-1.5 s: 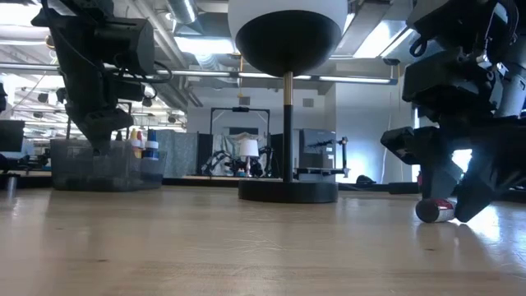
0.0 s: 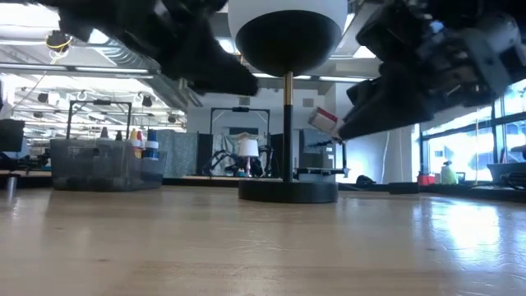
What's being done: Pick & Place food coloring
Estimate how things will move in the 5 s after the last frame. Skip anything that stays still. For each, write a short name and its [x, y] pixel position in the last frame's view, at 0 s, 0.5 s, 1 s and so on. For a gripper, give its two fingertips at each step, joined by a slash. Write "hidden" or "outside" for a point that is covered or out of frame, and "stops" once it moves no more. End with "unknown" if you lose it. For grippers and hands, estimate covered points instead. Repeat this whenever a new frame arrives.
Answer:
red food coloring bottle: [330, 124] [318, 116] [314, 109] [312, 104] [313, 104] [286, 114] [202, 117] [125, 118] hidden hidden hidden
robot's left gripper: [255, 90]/[253, 83] [289, 130]/[292, 121] [298, 117]/[305, 109] [308, 104]/[312, 98] [309, 103]/[312, 100] [299, 114]/[301, 112] [169, 106]/[170, 106] [116, 120]/[119, 123] [104, 138]/[108, 141] [102, 141]/[108, 146] [184, 55]/[178, 44]
robot's right gripper: [338, 136]/[332, 137] [325, 125]/[321, 127] [321, 117]/[317, 120] [320, 116]/[317, 119] [323, 116]/[318, 118] [355, 164]/[340, 163] [368, 171]/[351, 169] [369, 172]/[351, 169] [369, 172]/[351, 169] [371, 173]/[352, 170] [393, 93]/[372, 104]

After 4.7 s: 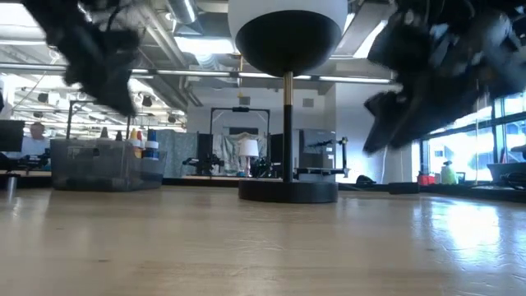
robot's left gripper: [123, 119]/[132, 120] [169, 62]/[155, 54] [169, 54]/[162, 42] [160, 75]/[157, 64] [152, 65]/[147, 54] [147, 71]/[141, 60] stops
robot's right gripper: [388, 150]/[365, 154] [384, 103]/[375, 106] [392, 104]/[380, 113] [387, 98]/[378, 109] [411, 86]/[397, 99] [421, 68]/[406, 82] stops

